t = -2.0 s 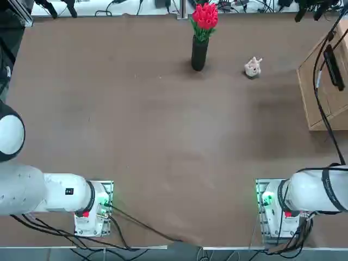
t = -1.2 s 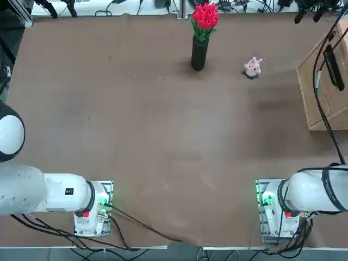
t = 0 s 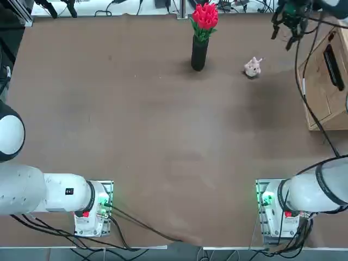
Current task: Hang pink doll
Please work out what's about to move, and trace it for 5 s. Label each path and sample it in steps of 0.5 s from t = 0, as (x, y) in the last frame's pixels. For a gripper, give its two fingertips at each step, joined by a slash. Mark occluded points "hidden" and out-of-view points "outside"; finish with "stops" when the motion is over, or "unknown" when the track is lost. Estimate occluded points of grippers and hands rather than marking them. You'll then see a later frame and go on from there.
pink plush doll: (253, 68) (253, 68) (253, 68) (253, 68) (253, 68) (253, 68) (252, 68) (256, 63) (283, 38) (301, 35) (306, 40)
right gripper: (273, 39)/(287, 50) (255, 41)/(261, 55) (249, 51)/(252, 65) (249, 57)/(251, 70) (249, 59)/(250, 72) (249, 63)/(251, 71) (249, 65)/(250, 70) (253, 60)/(253, 64) (281, 35)/(281, 39) (299, 32)/(298, 35) (305, 37)/(304, 40)

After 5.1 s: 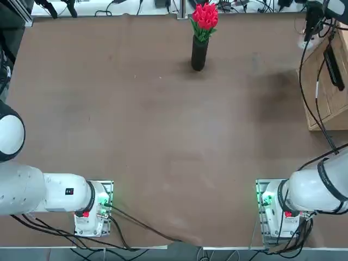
pink plush doll: (308, 41) (309, 45) (311, 48) (313, 48) (312, 49) (312, 50) stops
right gripper: (306, 38)/(306, 41) (308, 42)/(307, 45) (309, 45)/(308, 48) (311, 45)/(310, 49) (310, 47)/(309, 51) (309, 48)/(308, 52) (312, 47)/(312, 52) (307, 37)/(311, 45) (302, 27)/(310, 38) (298, 17)/(310, 32) (287, 18)/(304, 27)

